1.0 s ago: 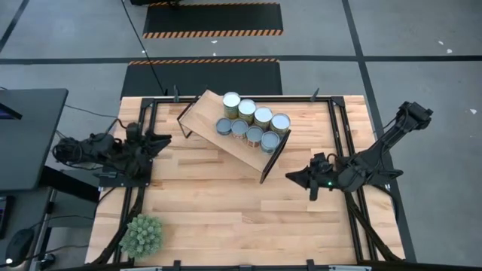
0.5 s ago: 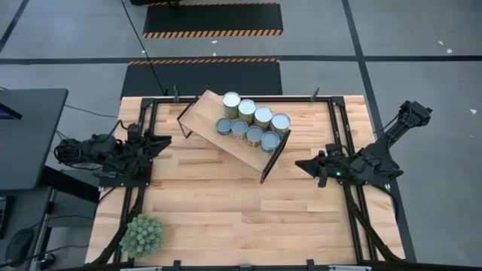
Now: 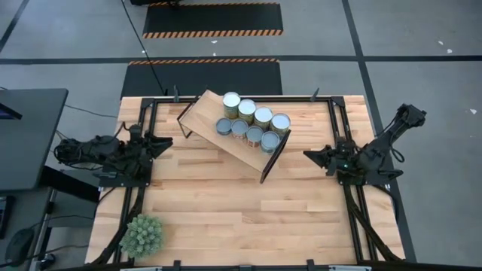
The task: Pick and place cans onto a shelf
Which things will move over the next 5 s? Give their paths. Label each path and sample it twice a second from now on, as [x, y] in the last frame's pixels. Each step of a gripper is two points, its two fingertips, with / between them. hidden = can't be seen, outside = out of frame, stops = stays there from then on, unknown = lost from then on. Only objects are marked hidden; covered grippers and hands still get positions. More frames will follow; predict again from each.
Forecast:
robot's left gripper: [173, 139]/[173, 142] [183, 146]/[182, 149] [186, 151]/[186, 152] [186, 152]/[186, 152] [186, 150]/[186, 150] [186, 146]/[186, 146] [184, 139]/[184, 139] stops
robot's right gripper: [303, 152]/[303, 152] [308, 146]/[308, 146] [310, 144]/[310, 144] [311, 143]/[311, 143] [314, 139]/[314, 139] [311, 142]/[311, 142] [309, 145]/[309, 145] stops

